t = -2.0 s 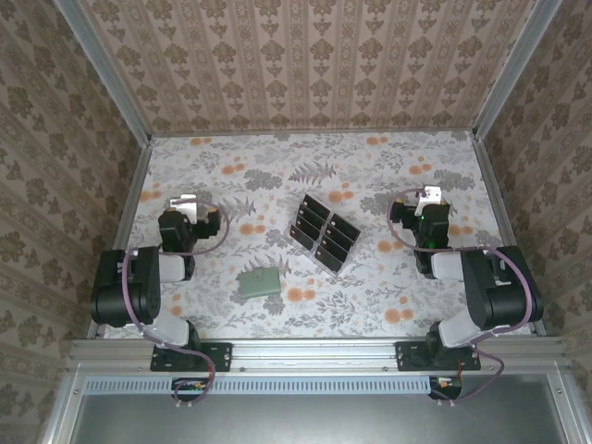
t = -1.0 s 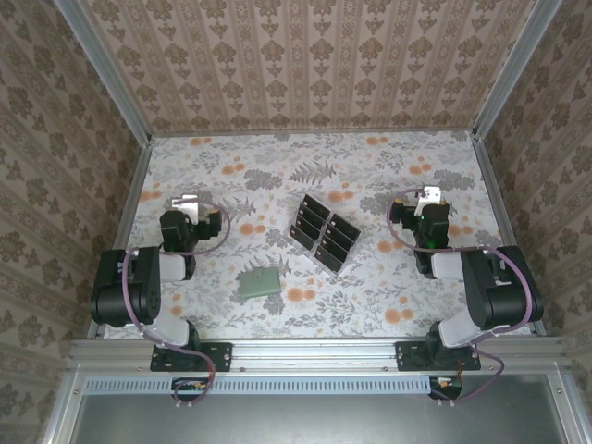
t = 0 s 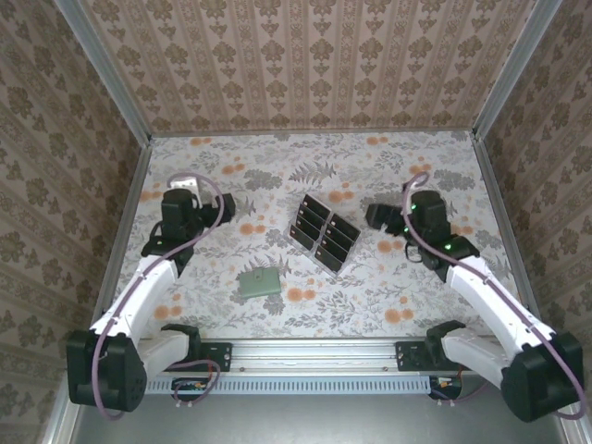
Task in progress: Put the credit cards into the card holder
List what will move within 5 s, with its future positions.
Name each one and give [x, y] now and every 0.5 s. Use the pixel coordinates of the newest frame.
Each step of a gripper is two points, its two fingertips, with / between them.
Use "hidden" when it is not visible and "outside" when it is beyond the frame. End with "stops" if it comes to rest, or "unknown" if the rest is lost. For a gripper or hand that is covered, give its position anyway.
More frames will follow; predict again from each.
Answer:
green card holder: [260, 282] [260, 282] [260, 282] [260, 282] [260, 282] [260, 282] [260, 282] [266, 275] [295, 274] [302, 275] [302, 275]
clear rack of black cards: [325, 234] [325, 234] [325, 234] [332, 230] [343, 224] [355, 218] stops
black credit card: [302, 238] [302, 238] hidden hidden hidden [334, 222] stops
robot's left gripper: [194, 204]/[225, 197] [198, 225]/[229, 213] [192, 225]/[222, 211] [190, 228]/[221, 213] [192, 229]/[222, 214] [189, 235]/[219, 219] [189, 238]/[219, 222] [189, 240]/[219, 223] [195, 236]/[224, 221] [223, 239]/[250, 226] [230, 249]/[258, 236]
robot's right gripper: [372, 208]/[400, 213] [297, 266]/[323, 260] [266, 260]/[292, 254] [282, 243]/[308, 241] [291, 233]/[315, 230] [265, 271]/[283, 253] [256, 282]/[271, 262] [263, 273]/[273, 261] [302, 268]/[319, 266] [310, 261]/[330, 258] [314, 269]/[332, 261]

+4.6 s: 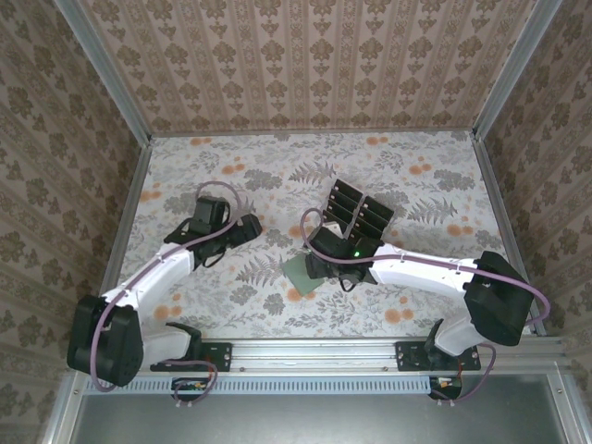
green card holder: [302, 275] [302, 275] [302, 275] [303, 273] [309, 268] [311, 268] [313, 268] [316, 266] [319, 264] [315, 263] [309, 258]
robot's left gripper: [228, 239]/[255, 227] [229, 250]/[256, 236] [226, 250]/[253, 235] [226, 251]/[252, 236] [226, 251]/[252, 236] [226, 251]/[253, 236] [226, 251]/[253, 236] [227, 252]/[253, 237] [231, 252]/[258, 237] [251, 247]/[277, 235] [268, 244]/[289, 232]
robot's right gripper: [314, 263]/[335, 259] [310, 271]/[327, 262] [300, 274]/[312, 265] [305, 271]/[314, 265] [313, 266]/[313, 266] [305, 263]/[315, 258] [309, 268]/[324, 258] [320, 260]/[326, 257] [324, 258]/[324, 258] [317, 258]/[317, 258] [312, 248]/[312, 248]

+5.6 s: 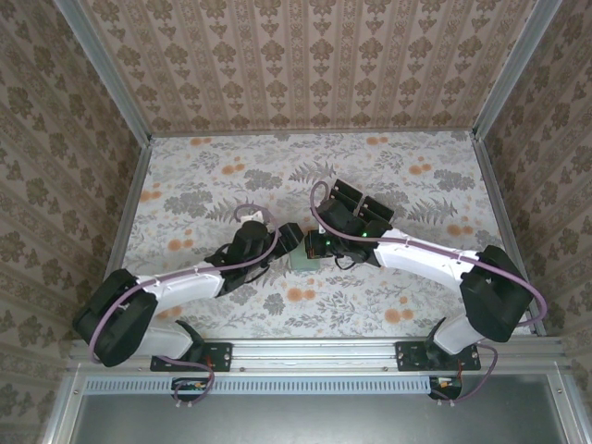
robot's left gripper: [283, 240]/[300, 230] [296, 232]/[297, 231] [293, 228]/[294, 228] [293, 228]/[293, 228] [293, 228]/[293, 227] [276, 242]/[288, 237] [263, 250]/[282, 245] [273, 242]/[293, 239] [282, 242]/[303, 240] [286, 241]/[307, 238] [279, 246]/[299, 243]
robot's right gripper: [308, 244]/[308, 244] [307, 243]/[307, 243] [322, 241]/[323, 241] [315, 241]/[329, 242] [317, 247]/[321, 248] [318, 247]/[318, 247] stops

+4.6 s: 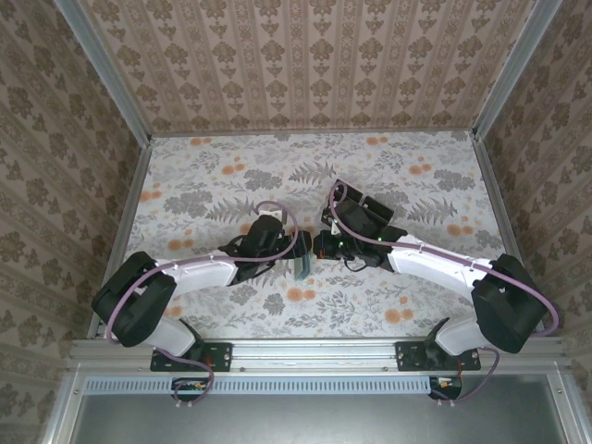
green card holder: [303, 257] [303, 262] [298, 267] stops
robot's left gripper: [287, 241]/[308, 238] [275, 249]/[294, 245] [258, 255]/[277, 251] [251, 260]/[271, 258] [249, 249]/[273, 248] [250, 244]/[274, 243] [251, 259]/[271, 259] [248, 266]/[268, 266] [248, 266]/[268, 266] [240, 263]/[260, 261] [230, 256]/[250, 252]
robot's right gripper: [314, 247]/[314, 247] [316, 248]/[316, 248] [331, 264]/[331, 264] [334, 261]/[335, 261] [333, 250]/[346, 253] [310, 255]/[325, 256] [304, 264]/[318, 264] [303, 267]/[318, 267] [292, 264]/[305, 265] [285, 261]/[297, 262] [267, 263]/[279, 263]

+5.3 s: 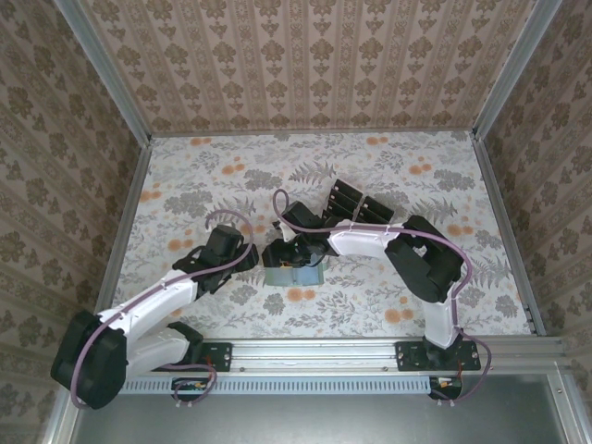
robot's left gripper: [230, 256]/[250, 251] [243, 257]/[264, 254] [252, 260]/[275, 261] [248, 265]/[270, 266] [251, 262]/[272, 264] [250, 262]/[272, 263] [245, 261]/[267, 261] [248, 260]/[270, 262] [255, 264]/[276, 269] [248, 270]/[269, 274] [257, 275]/[278, 282]
robot's right gripper: [265, 264]/[277, 264] [286, 242]/[299, 243] [298, 254]/[311, 254] [301, 262]/[315, 261] [294, 262]/[307, 262] [289, 264]/[301, 265] [287, 266]/[299, 267] [278, 263]/[291, 264] stops

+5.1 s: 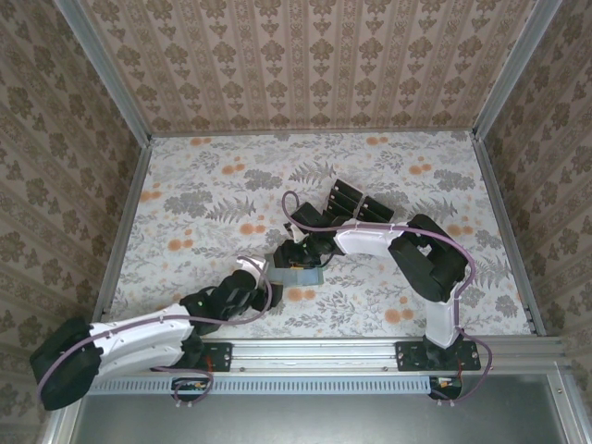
robot's left gripper: [259, 276]/[279, 284] [267, 274]/[287, 283] [270, 275]/[290, 284] [272, 272]/[292, 280] [269, 271]/[290, 280] [231, 253]/[257, 251] [235, 259]/[262, 256] [236, 249]/[266, 245] stops
robot's right gripper: [277, 266]/[289, 267] [276, 266]/[289, 267] [274, 264]/[287, 265] [282, 250]/[296, 251] [290, 252]/[304, 254] [295, 256]/[309, 258] [317, 220]/[332, 217] [333, 217]/[343, 213] [334, 217]/[342, 213] [334, 220]/[339, 216] [335, 219]/[335, 219]

